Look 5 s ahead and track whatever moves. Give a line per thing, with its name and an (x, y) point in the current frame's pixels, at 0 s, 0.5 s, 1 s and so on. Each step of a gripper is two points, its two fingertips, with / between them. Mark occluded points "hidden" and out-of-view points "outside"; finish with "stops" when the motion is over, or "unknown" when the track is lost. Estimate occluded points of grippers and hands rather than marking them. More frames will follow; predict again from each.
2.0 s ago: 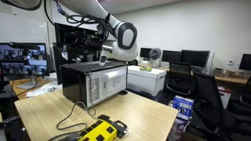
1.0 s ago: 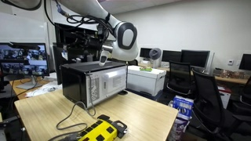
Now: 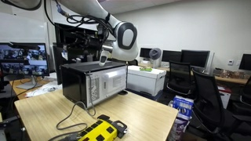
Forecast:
gripper: (57, 44)/(64, 34) (58, 45)/(64, 36) (62, 60)/(66, 50) (61, 78)/(62, 67) (60, 94)/(59, 82) (60, 107)/(59, 96) (62, 118)/(63, 106) (67, 121)/(69, 110) (67, 123)/(70, 111) (71, 123)/(72, 112) (71, 129)/(73, 117)

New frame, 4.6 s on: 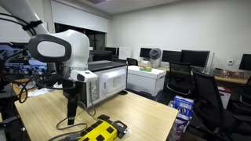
grey power plug: (72, 137) (72, 137) (72, 137) (72, 137) (72, 137) (72, 137) (72, 137) (72, 137) (72, 136) (74, 135) (77, 134)
gripper: (71, 124)/(72, 113) (72, 130)/(73, 118) (70, 131)/(72, 118) (71, 130)/(73, 117) (75, 138)/(77, 124) outside/(79, 132) outside/(80, 127) outside/(77, 133) outside/(76, 134) outside/(71, 138) (76, 139)/(78, 136)

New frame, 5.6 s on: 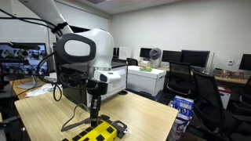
grey power plug: (92, 120) (92, 120) (92, 119) (86, 124) (83, 132) (82, 138) (76, 139) (73, 139) hidden hidden hidden
gripper: (93, 125)/(94, 122) (108, 125)/(107, 121) (107, 125)/(106, 120) (85, 133)/(85, 126) outside/(80, 138) outside/(81, 139) outside outside outside outside outside

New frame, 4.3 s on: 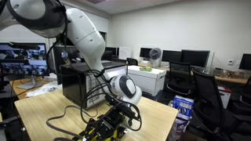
grey power plug: hidden hidden hidden hidden (93, 125) (90, 119) (84, 128) (78, 139) hidden hidden hidden
gripper: outside outside outside outside (94, 131)/(89, 127) (91, 124)/(87, 120) (85, 134)/(80, 130) outside outside outside outside

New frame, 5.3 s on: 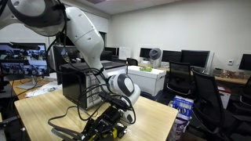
grey power plug: (82, 138) (88, 137) (94, 136) (97, 136) (97, 135) (98, 135) (105, 130) (106, 125) (105, 124) (98, 127) (96, 129)
gripper: outside outside outside outside/(94, 139) outside/(94, 139) outside/(94, 139) (106, 137)/(101, 133) (107, 133)/(102, 130) (107, 129)/(102, 126) (99, 135)/(94, 131) (96, 137)/(91, 133)

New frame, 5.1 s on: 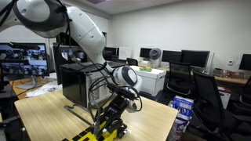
gripper: (97, 137)/(92, 133) (99, 138)/(95, 134) (100, 138)/(95, 135) (100, 139)/(96, 136) (100, 139)/(95, 137) outside/(95, 137) outside/(96, 133) (120, 134)/(105, 125) (132, 128)/(117, 120) (136, 120)/(121, 114) (130, 111)/(116, 106)

